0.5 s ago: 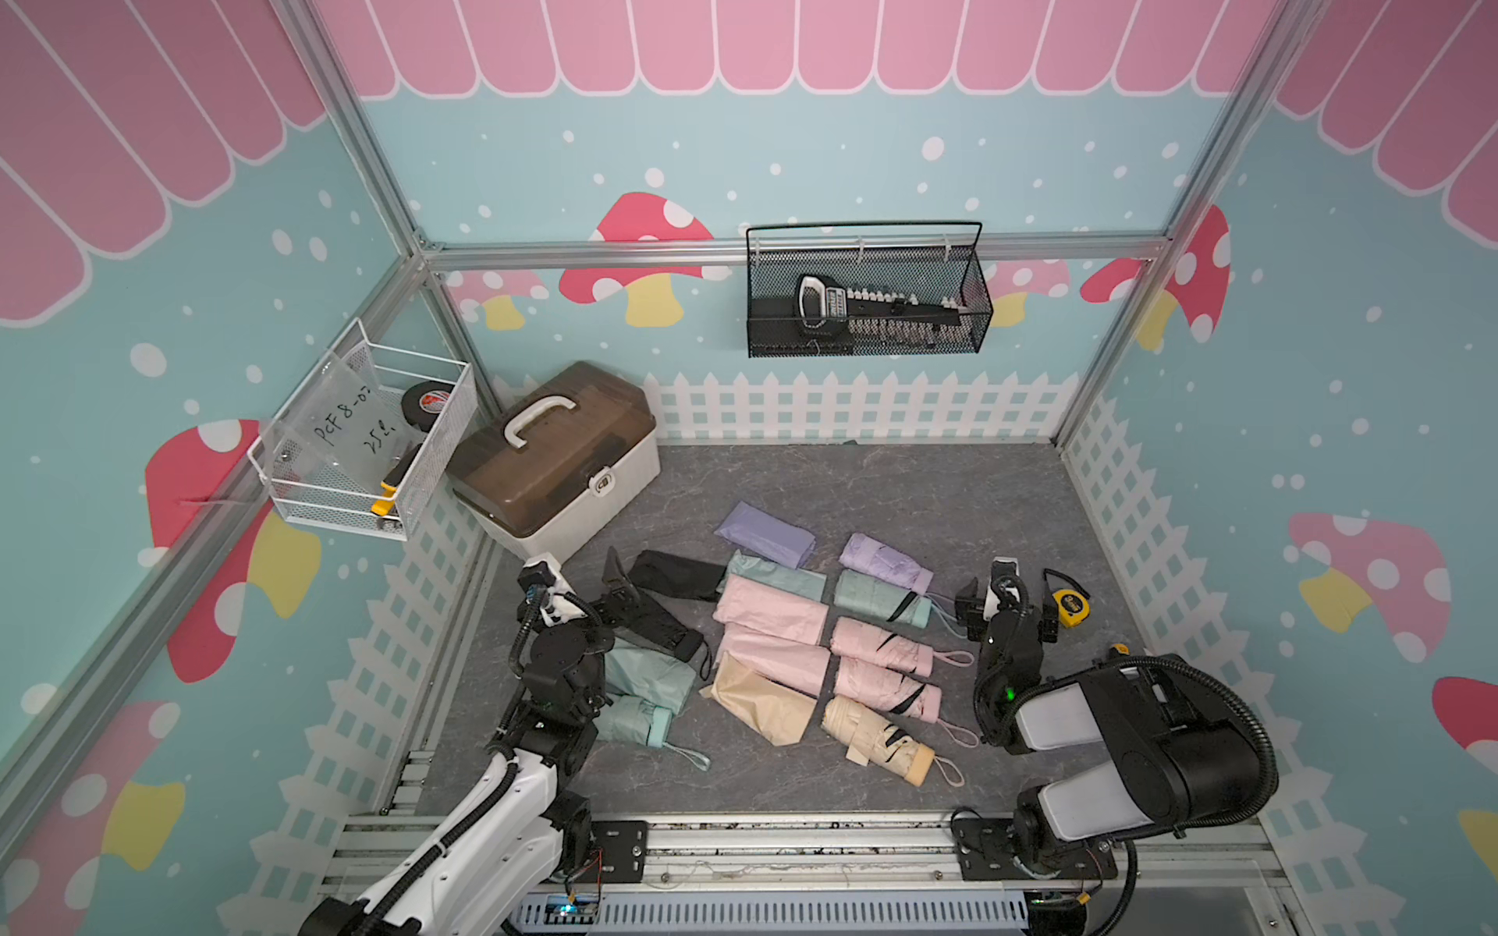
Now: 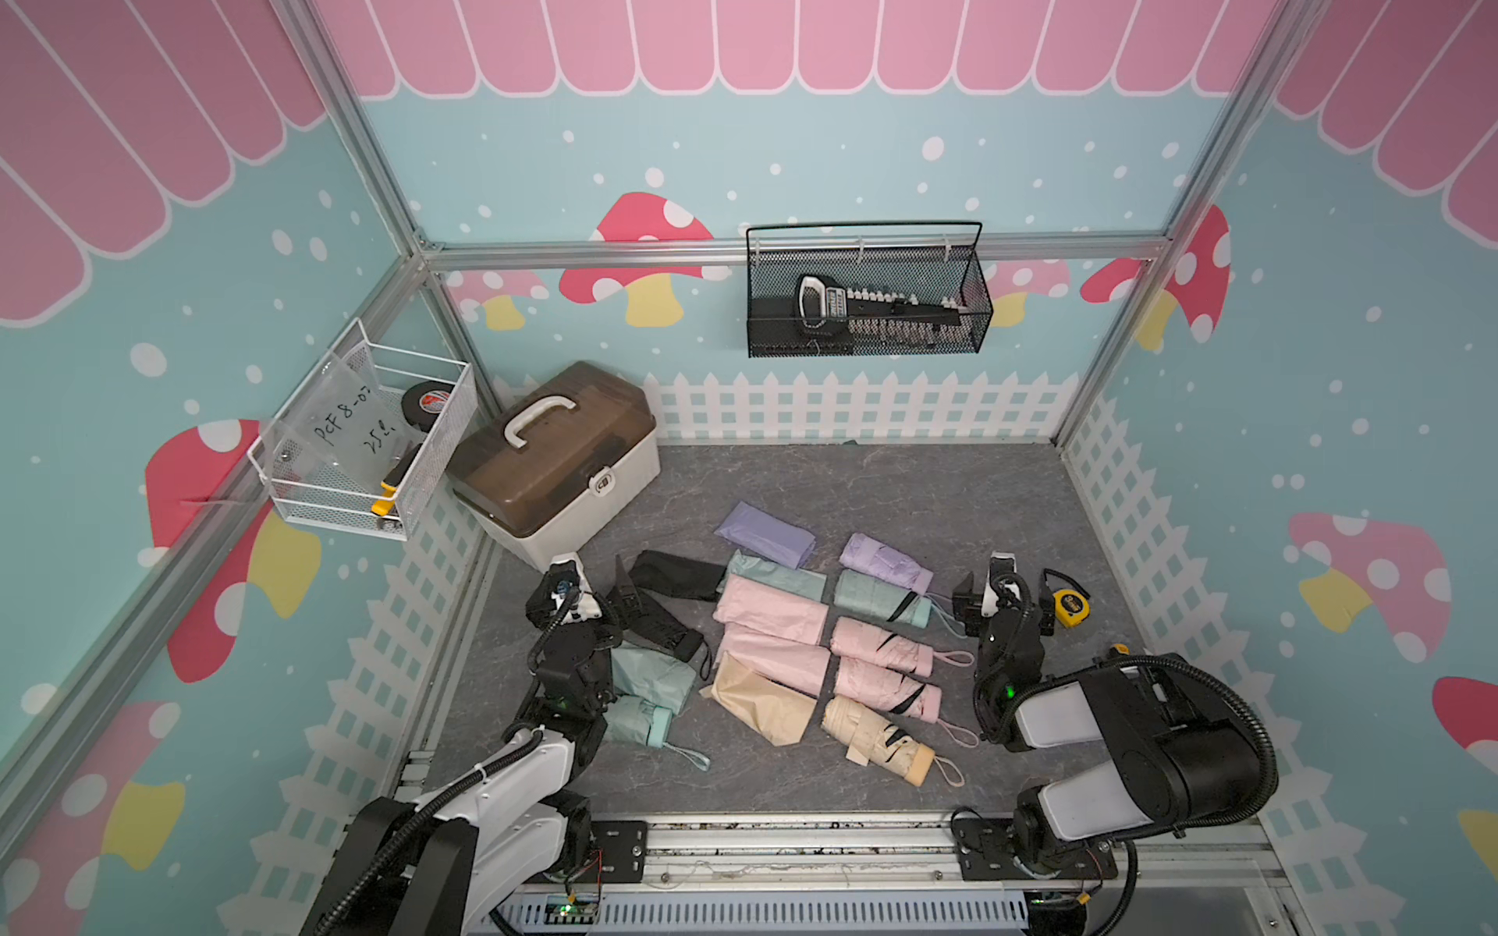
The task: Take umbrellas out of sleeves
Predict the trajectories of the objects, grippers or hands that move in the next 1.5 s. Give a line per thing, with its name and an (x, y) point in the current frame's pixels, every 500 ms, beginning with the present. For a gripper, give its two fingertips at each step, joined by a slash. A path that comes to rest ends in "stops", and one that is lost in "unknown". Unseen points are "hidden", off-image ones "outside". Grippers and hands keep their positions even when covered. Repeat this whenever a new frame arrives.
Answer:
robot's left gripper: (553, 573)/(618, 559) (549, 579)/(612, 564) (560, 575)/(620, 565) (573, 550)/(631, 544)

